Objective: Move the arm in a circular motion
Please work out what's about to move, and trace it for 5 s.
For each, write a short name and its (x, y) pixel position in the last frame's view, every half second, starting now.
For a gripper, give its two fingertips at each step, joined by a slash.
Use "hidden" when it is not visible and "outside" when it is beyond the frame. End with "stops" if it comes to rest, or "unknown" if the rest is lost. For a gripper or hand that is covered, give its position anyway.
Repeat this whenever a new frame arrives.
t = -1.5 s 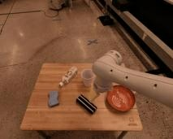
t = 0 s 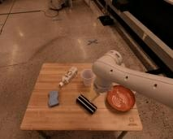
robot's right gripper: (108, 91)/(91, 101) (108, 91)/(91, 101) (112, 91)/(94, 101) (128, 88)/(109, 96) (135, 77)/(117, 83) (127, 66)/(111, 73) (109, 64)/(95, 72) (87, 70)/(76, 80) (72, 81)/(64, 95) (79, 92)/(72, 109) (106, 87)/(96, 104)

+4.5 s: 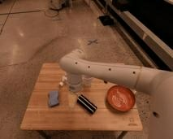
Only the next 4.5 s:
robot's right gripper: (79, 92)/(72, 109) (106, 87)/(96, 104) (135, 77)/(121, 90) (131, 65)/(116, 74) (111, 59)/(98, 67) (96, 64)/(84, 73) (81, 70)/(71, 81) (75, 82)/(68, 97) (87, 87)/(81, 106) (112, 84)/(102, 101)

